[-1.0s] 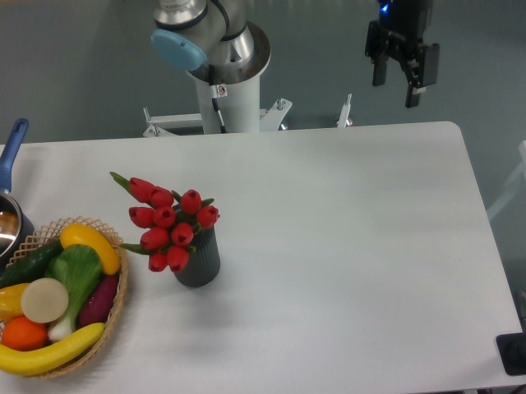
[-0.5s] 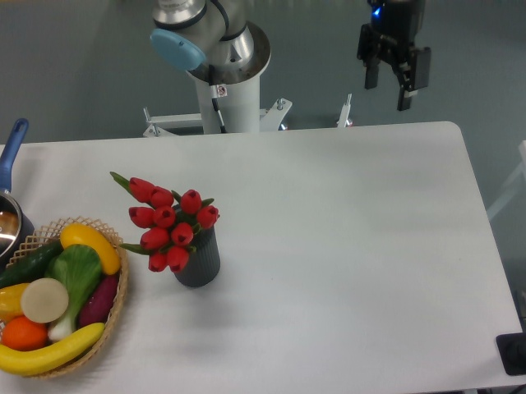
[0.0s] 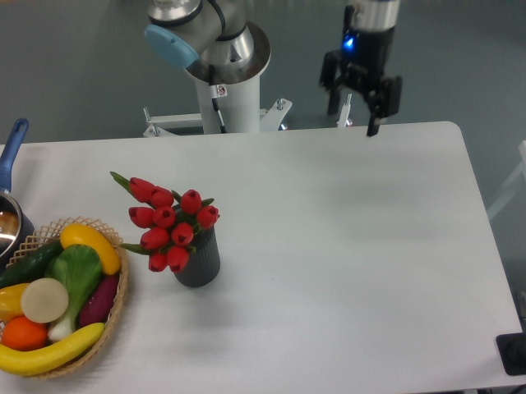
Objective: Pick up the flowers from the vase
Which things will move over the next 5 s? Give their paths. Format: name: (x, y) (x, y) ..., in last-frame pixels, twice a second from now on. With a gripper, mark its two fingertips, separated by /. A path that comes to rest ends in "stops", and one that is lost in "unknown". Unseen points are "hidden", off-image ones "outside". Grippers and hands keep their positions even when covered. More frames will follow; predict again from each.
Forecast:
red tulip bouquet: (170, 224) (170, 224) (170, 224) (170, 224) (170, 224) (169, 224) (165, 223) (162, 222) (161, 214) (157, 198) (153, 180)
gripper: (369, 132)/(332, 113) (324, 176)/(286, 154) (272, 213)/(235, 184) (233, 225)/(200, 192) (204, 235)/(175, 199) (194, 242)/(167, 205) (182, 239)/(168, 219) (182, 237)/(172, 223) (183, 232)/(172, 219) (178, 219)/(165, 204) (173, 205)/(158, 189)

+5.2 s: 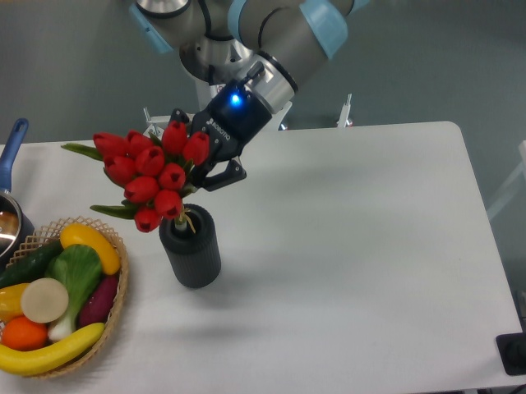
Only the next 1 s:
red tulip bouquet: (152, 174) (153, 154) (215, 141)
gripper: (172, 200)/(156, 184) (173, 184)/(154, 167) (214, 170)/(192, 153)

